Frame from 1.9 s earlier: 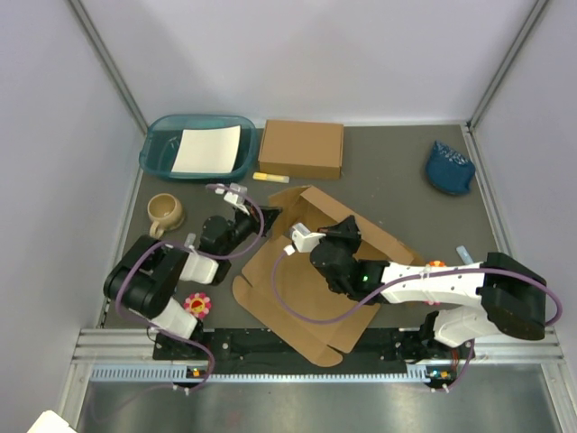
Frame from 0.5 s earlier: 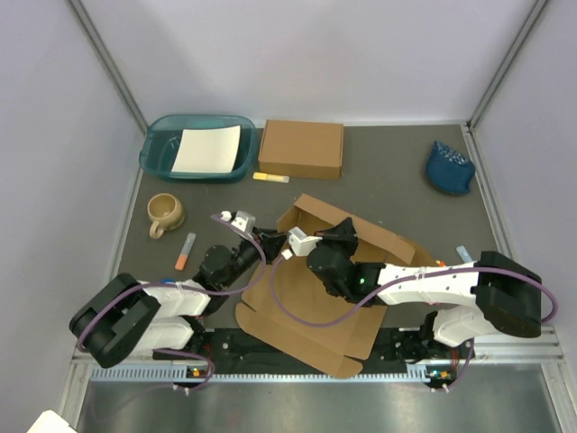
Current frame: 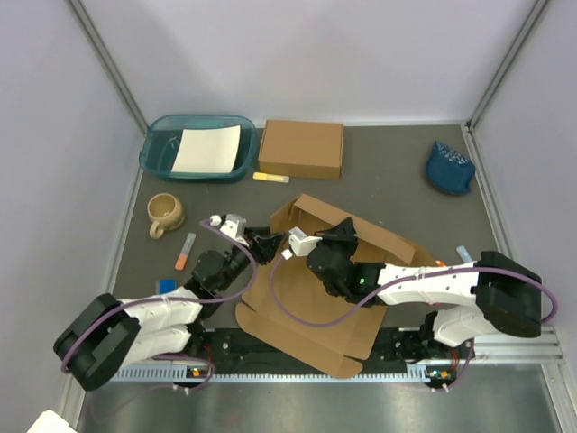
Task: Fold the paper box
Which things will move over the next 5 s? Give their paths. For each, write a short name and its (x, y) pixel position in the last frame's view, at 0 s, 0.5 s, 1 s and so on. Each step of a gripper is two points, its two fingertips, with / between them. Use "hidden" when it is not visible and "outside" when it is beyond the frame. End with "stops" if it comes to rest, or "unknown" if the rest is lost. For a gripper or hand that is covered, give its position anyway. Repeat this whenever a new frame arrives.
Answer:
robot's left gripper: (275, 227)/(284, 232) (251, 211)/(264, 214) (229, 199)/(242, 196) (259, 201)/(265, 201) (277, 219)/(283, 221) (283, 228)/(293, 233) (283, 237)/(296, 243) (287, 229)/(302, 237) (287, 223)/(303, 232) (284, 214)/(301, 223) (297, 210)/(311, 221)

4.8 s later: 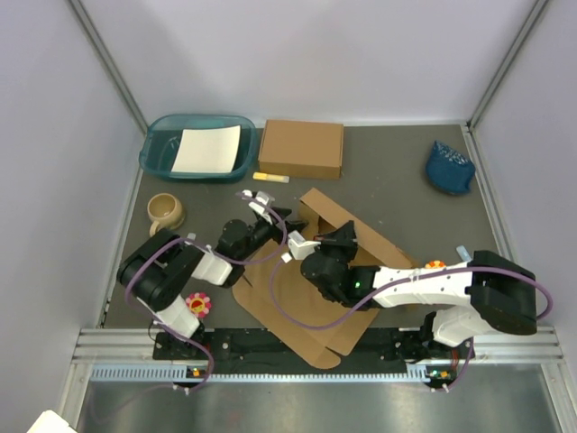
robot's left gripper: (292, 210)/(307, 221) (306, 212)/(314, 219) (309, 212)/(309, 212) (310, 211)/(313, 214) (311, 211)/(311, 211) (311, 213)/(311, 213) (308, 214)/(308, 214) (305, 216)/(305, 216) (302, 216)/(303, 217) (300, 217)/(310, 226) (308, 214)/(308, 214)
robot's right gripper: (349, 223)/(349, 223) (351, 223)/(351, 223) (353, 223)/(353, 223) (353, 224)/(353, 224) (352, 224)/(352, 223) (337, 231)/(341, 221) (337, 223)/(348, 212) (347, 198)/(359, 192) (332, 203)/(343, 197) stops

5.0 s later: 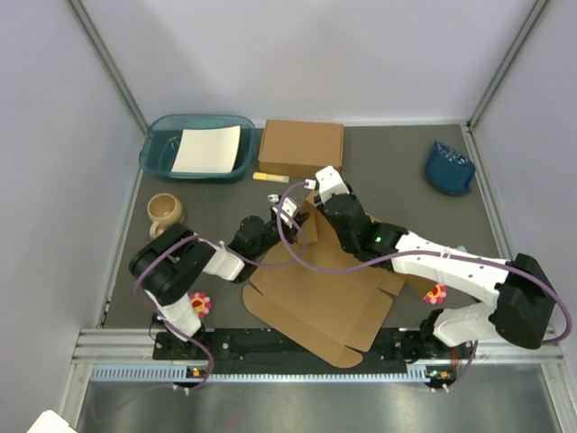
robot's left gripper: (309, 214)/(309, 214) (307, 214)/(309, 216) (306, 216)/(315, 226) (310, 215)/(319, 225) (312, 217)/(313, 218) (303, 239)/(320, 260) (300, 239)/(317, 261) (287, 237)/(305, 252) (295, 227)/(311, 241) (302, 221)/(315, 234) (302, 221)/(316, 237)
robot's right gripper: (332, 202)/(343, 197) (332, 203)/(343, 197) (330, 203)/(340, 197) (331, 202)/(341, 196) (330, 203)/(340, 197) (325, 203)/(335, 197) stops

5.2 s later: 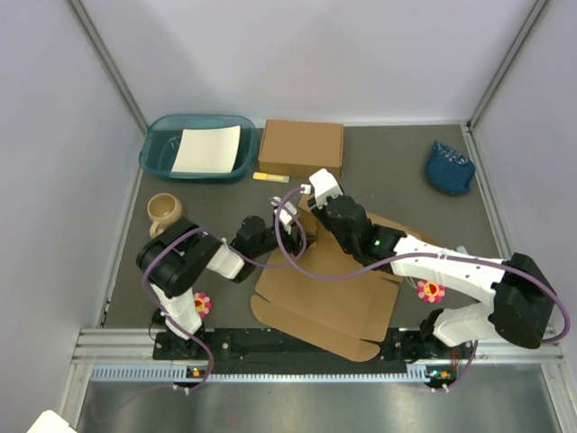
unfolded brown cardboard box: (329, 279) (326, 281) (320, 286) (321, 286) (321, 286) (320, 281) (318, 273) (317, 264) stops
robot's left gripper: (303, 221)/(317, 237) (305, 224)/(308, 227) (304, 224)/(309, 229) (295, 224)/(313, 239) (295, 211)/(307, 217) (304, 216)/(304, 216) (292, 213)/(292, 213) (279, 210)/(279, 210) stops
robot's right gripper: (321, 204)/(330, 197) (322, 203)/(331, 197) (319, 205)/(328, 199) (319, 205)/(328, 199) (317, 206)/(327, 199) (316, 206)/(326, 199) (327, 196)/(345, 187) (386, 196)/(416, 194) (381, 212)/(404, 208) (383, 198)/(399, 194) (384, 198)/(391, 196)

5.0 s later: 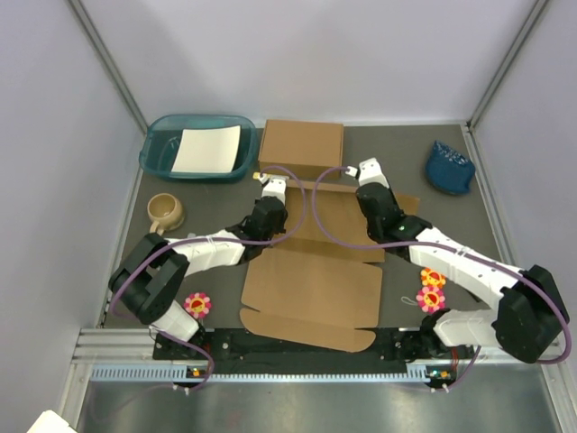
robot's right gripper: (384, 198)/(389, 196) (370, 206)/(370, 206) (359, 212)/(364, 215) (374, 223)/(393, 228) (371, 248)/(389, 254) (367, 243)/(379, 247) (366, 236)/(368, 236) (350, 238)/(353, 238) (350, 227)/(369, 226) (402, 212)/(423, 217) (399, 214)/(407, 216)

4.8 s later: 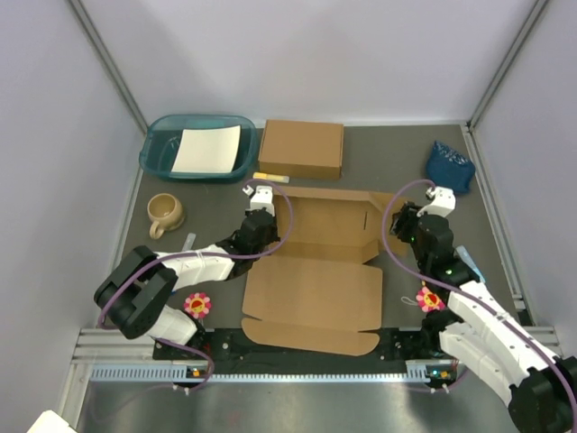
robot's right gripper: (397, 213)/(413, 217) (396, 216)/(399, 217) (383, 221)/(385, 221) (353, 230)/(362, 229) (344, 231)/(361, 229) (341, 223)/(360, 221) (354, 218)/(376, 214) (401, 203)/(426, 208) (399, 216)/(417, 226) (374, 216)/(390, 221) (356, 222)/(372, 222)

